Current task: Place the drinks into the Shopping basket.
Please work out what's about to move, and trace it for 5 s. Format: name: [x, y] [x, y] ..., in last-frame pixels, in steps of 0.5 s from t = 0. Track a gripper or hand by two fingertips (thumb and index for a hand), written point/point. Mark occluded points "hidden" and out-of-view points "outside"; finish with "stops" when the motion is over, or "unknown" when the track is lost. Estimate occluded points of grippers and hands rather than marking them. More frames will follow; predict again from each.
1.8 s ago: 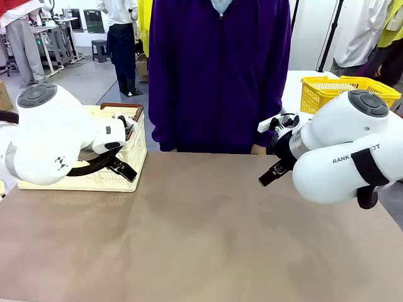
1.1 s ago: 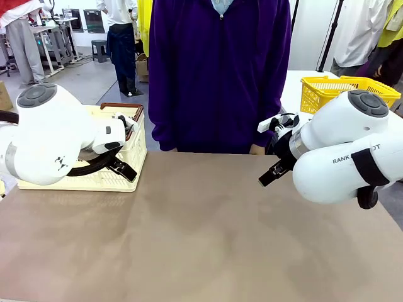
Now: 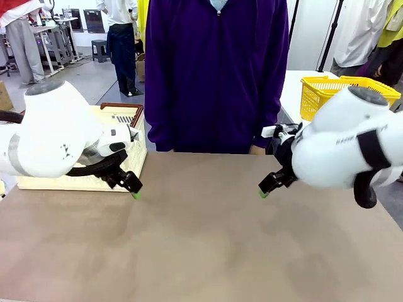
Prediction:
blue drink can: hidden [346, 94] [346, 94] [346, 94] [344, 94] [307, 104] [245, 121] [215, 138] [124, 194] [105, 205] [105, 205]
hand on the left: [173, 161]/[169, 168] outside outside outside outside outside [220, 120]/[227, 135] [213, 128]/[220, 146] [133, 203]/[114, 200] [129, 215]/[117, 205] [167, 180]/[158, 180]
hand on the right: [249, 157]/[254, 164] [251, 156]/[256, 163] [273, 137]/[275, 145] [324, 103]/[330, 105] [343, 90]/[353, 88] [303, 99]/[309, 101] [247, 109]/[246, 118] [254, 148]/[257, 152] [262, 156]/[266, 162] stops
robot's left gripper: [137, 194]/[115, 184] [123, 160]/[106, 173] outside outside stops
robot's right gripper: [284, 184]/[262, 193] [315, 178]/[302, 161] outside outside stops

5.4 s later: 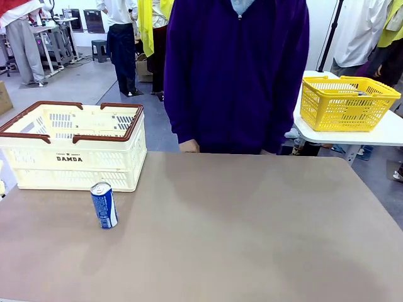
blue drink can: [105, 205] [105, 205] [105, 205] [105, 205] [105, 205] [105, 205] [105, 205] [105, 205] [103, 203] [101, 200] [98, 192]
green and white soda can: hidden hidden hidden hidden hidden hidden hidden [314, 72] [302, 113] [305, 175] [307, 225]
hand on the left: [198, 153]/[191, 159] [176, 156]/[171, 162] [172, 157]/[167, 164] outside outside outside outside [191, 160]/[187, 167] [189, 157]/[185, 163] [186, 154]/[181, 158] [183, 150]/[178, 154]
hand on the right: [261, 159]/[266, 165] [252, 155]/[258, 159] [252, 153]/[258, 156] [284, 121]/[292, 121] [330, 97]/[342, 97] [346, 97]/[361, 98] [336, 84]/[350, 89] [320, 62]/[333, 71] [301, 101]/[315, 113] [298, 169]/[318, 180] [295, 223]/[320, 234]
robot's left gripper: outside [82, 108]/[48, 117] [90, 110]/[57, 119] [94, 142]/[59, 152] [109, 174]/[73, 180] [116, 195]/[83, 200] [116, 197]/[86, 200] [120, 200]/[90, 202] [118, 202]/[96, 203] [115, 203]/[96, 204] [106, 183]/[86, 186]

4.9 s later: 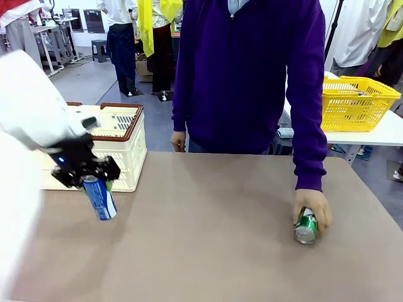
blue drink can: [100, 197] [90, 171] [81, 145] [84, 114] [97, 107] [95, 141] [92, 149] [100, 157] [105, 162] stops
hand on the left: [183, 150]/[178, 154] [184, 150]/[179, 154] [184, 150]/[179, 154] [184, 151]/[179, 154] [182, 152]/[176, 157] [177, 156]/[171, 162] [171, 158]/[166, 164] outside outside outside outside
hand on the right: [295, 223]/[321, 233] [291, 222]/[318, 237] [288, 221]/[314, 241] [283, 212]/[310, 230] [274, 186]/[293, 194] [260, 159]/[265, 165] [250, 157]/[255, 164] [252, 155]/[257, 160] [262, 143]/[264, 149] [292, 118]/[293, 122] [356, 90]/[368, 87]
robot's left gripper: [111, 191]/[91, 193] [83, 142]/[64, 149] [90, 155]/[70, 161] [94, 96]/[75, 101] [107, 99]/[91, 102] [104, 141]/[88, 143] [102, 146]/[84, 148] [101, 121]/[74, 124] [80, 97]/[57, 115] [16, 147]/[12, 175] [26, 137]/[17, 164]

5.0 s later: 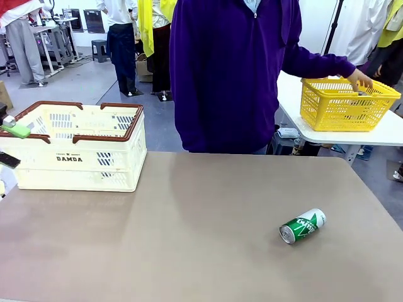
blue drink can: [361, 96] [361, 96] [370, 57] [265, 119] [221, 123] [209, 159] [208, 202] [212, 232] stops
hand on the left: outside outside [210, 156]/[205, 164] [228, 125]/[231, 135] [220, 119]/[224, 133] [218, 159]/[209, 171] [221, 203]/[204, 220] [219, 224]/[199, 243] [188, 181]/[177, 193] [168, 157]/[163, 164] [166, 159]/[161, 166]
hand on the right: [356, 90]/[368, 87] [345, 93]/[359, 94] [366, 56]/[380, 43] [262, 105]/[270, 114] [231, 108]/[230, 121] [267, 152]/[272, 155] [263, 149]/[266, 152] [259, 148]/[261, 151] [251, 153]/[255, 158] [246, 155]/[251, 160] [246, 153]/[251, 158]
robot's right gripper: outside outside outside/[401, 157] [387, 184]/[366, 175] outside [345, 192]/[325, 190] [333, 194]/[315, 194] [347, 195]/[360, 211] outside [318, 181]/[328, 203] [305, 188]/[314, 210]

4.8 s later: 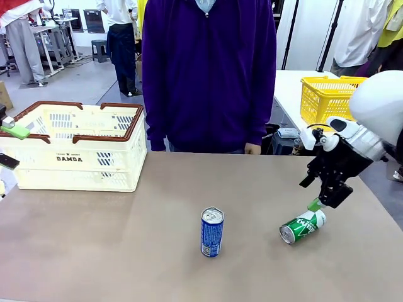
green and white soda can: [303, 226] [303, 226] [303, 226] [304, 226] [306, 226] [305, 221] [263, 184] [212, 191] [183, 196] [186, 198] [187, 199]
hand on the left: [166, 159]/[161, 166] [166, 159]/[162, 166] [173, 159]/[169, 166] [182, 159]/[177, 166] [190, 157]/[184, 164] [186, 154]/[180, 160] [187, 152]/[181, 158] outside outside outside outside
hand on the right: [246, 153]/[250, 158] [248, 154]/[252, 159] [251, 153]/[255, 156] [255, 153]/[260, 157] [260, 155]/[264, 160] [263, 150]/[264, 154] outside outside outside [264, 150]/[269, 153] [260, 153]/[265, 156]
robot's right gripper: [304, 187]/[311, 209] [300, 207]/[317, 231] [297, 215]/[317, 238] [295, 224]/[314, 245] [298, 228]/[309, 241] [296, 225]/[306, 238] [252, 186]/[255, 198] [188, 182]/[194, 193] [179, 202]/[186, 211] [182, 198]/[190, 209] [181, 190]/[193, 206]

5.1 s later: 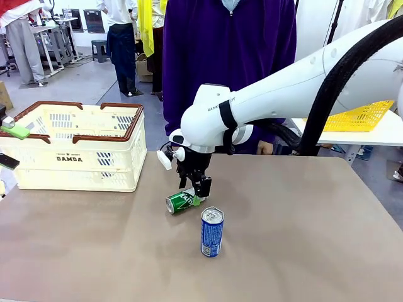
green and white soda can: [187, 199] [190, 201] [196, 209] [205, 220] [209, 225] stops
robot's left gripper: [25, 138]/[16, 165] [25, 138]/[15, 165] [24, 138]/[15, 165] [24, 138]/[15, 165] [24, 138]/[15, 165] [24, 138]/[15, 165] [24, 138]/[15, 165] [64, 132]/[43, 155] [180, 147]/[148, 149] [185, 152]/[155, 151] [215, 167]/[187, 164]
robot's right gripper: [182, 189]/[194, 205] [205, 148]/[215, 165] [336, 152]/[333, 166] outside [394, 187]/[386, 168] outside/[395, 175] stops

